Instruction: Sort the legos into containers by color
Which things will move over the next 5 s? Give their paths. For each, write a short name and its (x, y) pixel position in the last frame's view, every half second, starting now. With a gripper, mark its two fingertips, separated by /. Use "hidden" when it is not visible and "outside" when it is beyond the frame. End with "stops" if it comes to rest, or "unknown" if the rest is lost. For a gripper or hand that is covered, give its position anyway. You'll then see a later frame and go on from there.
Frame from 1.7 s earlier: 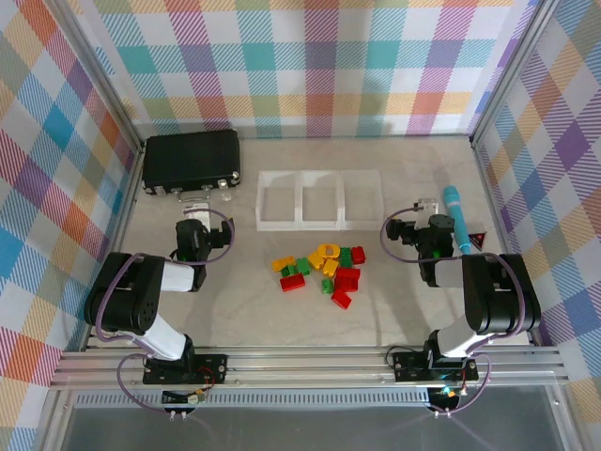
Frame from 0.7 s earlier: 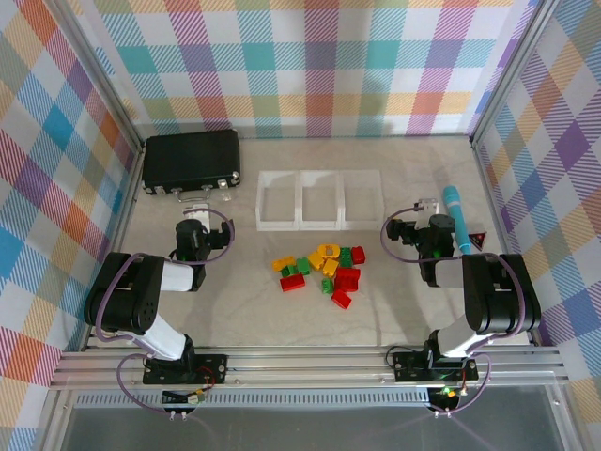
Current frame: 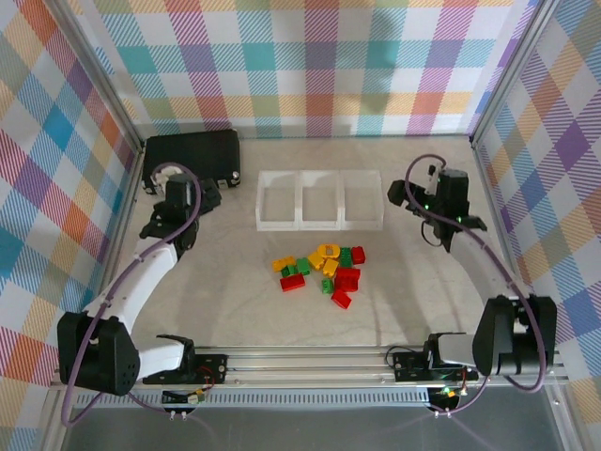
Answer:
small red square brick: (358, 255) (358, 255) (358, 255) (358, 255) (358, 255) (361, 255) (363, 255) (364, 248) (359, 215) (356, 195) (358, 193)
robot's left gripper: (173, 202)/(205, 187) (224, 243)/(258, 237) (233, 255)/(267, 252) (229, 258)/(263, 254) (230, 258)/(263, 255) (232, 259)/(264, 255) (232, 259)/(265, 256) (232, 259)/(265, 256) (234, 258)/(266, 255) (223, 252)/(256, 249) (217, 255)/(250, 252)
robot's right gripper: (394, 189)/(421, 200) (360, 207)/(385, 213) (357, 246)/(381, 249) (351, 249)/(371, 248) (351, 252)/(369, 250) (355, 252)/(369, 250) (357, 253)/(371, 251) (359, 251)/(368, 250) (354, 214)/(363, 212) (350, 192)/(358, 191) (356, 189)/(365, 188)

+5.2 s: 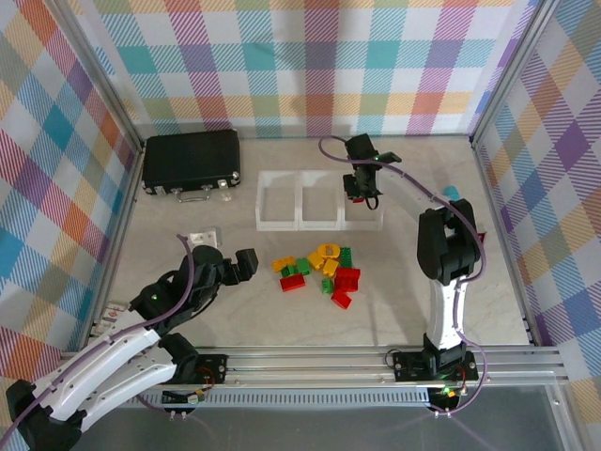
short red brick: (341, 299) (341, 299) (341, 299) hidden (341, 299) (341, 299) (341, 300) (339, 300) hidden hidden (359, 191)
robot's left gripper: (217, 257)/(250, 252) (214, 269)/(248, 264) (230, 263)/(261, 262) (237, 262)/(268, 262) (232, 262)/(262, 262) (228, 265)/(258, 265) (226, 267)/(257, 266) (226, 268)/(256, 268) (225, 268)/(256, 267) (225, 268)/(256, 268) (220, 269)/(251, 268)
robot's right gripper: (355, 192)/(363, 191) (349, 194)/(368, 192) (348, 241)/(371, 239) (340, 302)/(366, 296) (332, 308)/(358, 303) (322, 306)/(347, 299) (322, 304)/(344, 295) (332, 301)/(342, 296) (328, 275)/(338, 271) (352, 196)/(362, 195) (352, 191)/(362, 189)

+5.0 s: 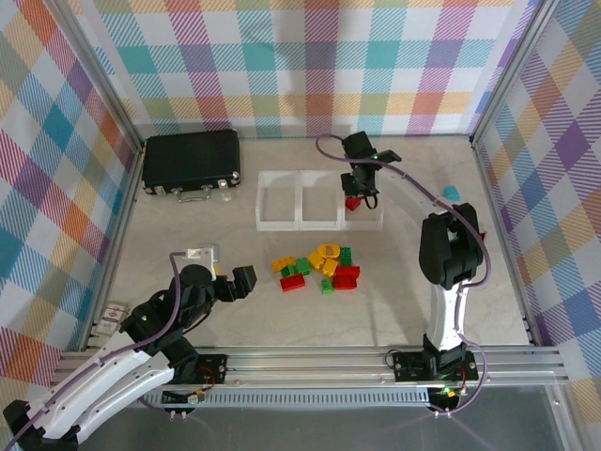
short red brick: (359, 191) (361, 199) (363, 209) stops
flared red brick: (347, 272) (347, 272) (347, 272) (347, 272) (347, 272) (347, 272) (347, 272) (349, 272) (351, 272) (354, 250) (358, 215)
robot's right gripper: (352, 191)/(362, 189) (355, 197)/(365, 195) (352, 202)/(372, 198) (355, 212)/(379, 212) (357, 258)/(380, 261) (343, 272)/(369, 273) (337, 272)/(363, 271) (338, 271)/(363, 269) (342, 270)/(365, 268) (345, 269)/(366, 267) (349, 229)/(370, 228)

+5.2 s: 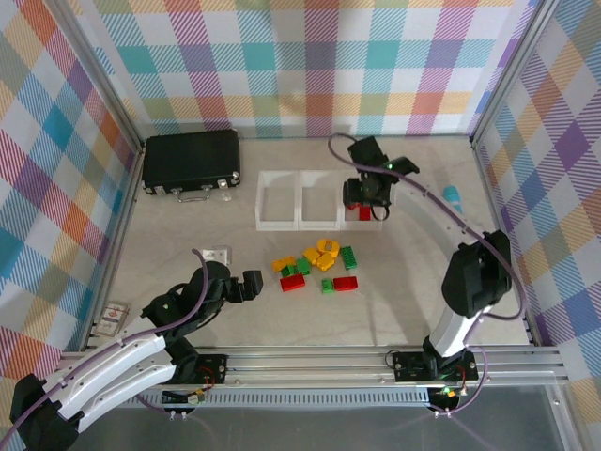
flared red brick: (360, 201) (359, 185) (358, 189) (364, 194) stops
long red brick: (345, 283) (345, 283) (345, 283) (345, 283) (345, 283) (345, 283) (345, 283) (345, 283) (346, 281) (350, 265) (354, 249)
robot's right gripper: (353, 198)/(374, 198) (349, 186)/(368, 185) (347, 185)/(367, 183) (347, 186)/(372, 183) (357, 219)/(385, 220) (339, 282)/(368, 281) (332, 282)/(361, 281) (333, 284)/(361, 282) (330, 281)/(357, 279) (338, 282)/(362, 281) (344, 279)/(364, 278)

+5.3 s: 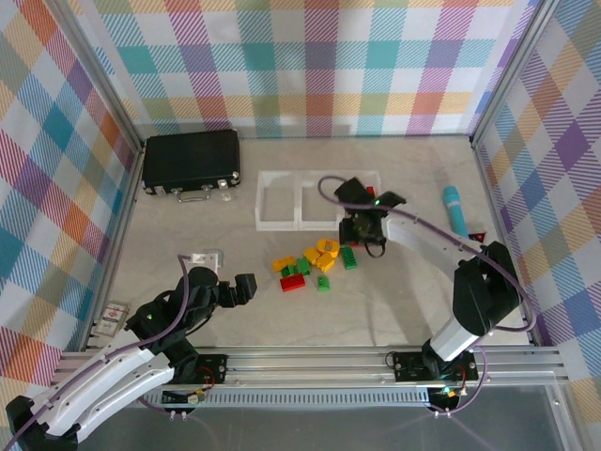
long red brick: (356, 240) (357, 179) (355, 178) (360, 191) (360, 191) (360, 191) (360, 191) (360, 191) (360, 191) (360, 191) hidden
long dark green brick: (348, 257) (348, 257) (348, 257) (348, 257) (348, 257) (348, 257) hidden (348, 257) (349, 257) (351, 253) (338, 228)
robot's left gripper: (219, 277)/(251, 277) (218, 275)/(250, 275) (217, 274)/(249, 273) (218, 275)/(250, 274) (219, 275)/(251, 274) (227, 273)/(258, 273) (232, 272)/(262, 271) (231, 273)/(260, 271) (228, 274)/(257, 272) (232, 276)/(261, 277) (234, 276)/(263, 276)
robot's right gripper: (349, 238)/(370, 237) (350, 177)/(370, 176) (346, 176)/(364, 174) (346, 178)/(370, 175) (357, 168)/(385, 167) (361, 235)/(387, 236) (346, 265)/(371, 262) (341, 261)/(363, 256) (342, 259)/(360, 254) (347, 258)/(357, 256) (334, 208)/(344, 206)

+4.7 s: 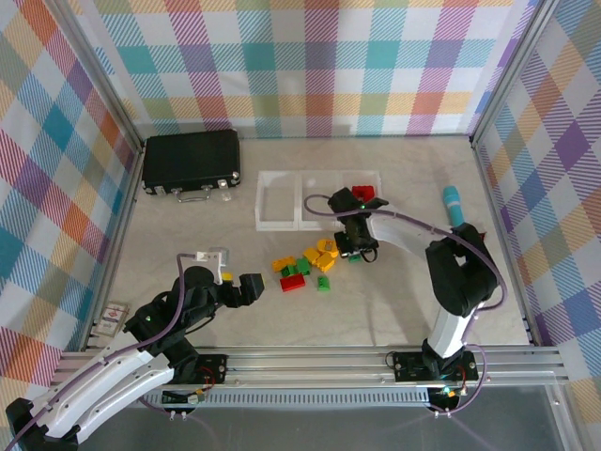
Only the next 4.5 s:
long dark green brick: (352, 251) (328, 213) (314, 192) (314, 196) (314, 199) hidden (315, 200) stops
robot's right gripper: (347, 252)/(356, 249) (322, 189)/(331, 187) (308, 191)/(317, 189) (307, 194)/(323, 190) (309, 176)/(330, 172) (317, 242)/(340, 237) (316, 274)/(340, 270) (314, 282)/(334, 278) (318, 286)/(333, 283) (323, 284)/(332, 283)

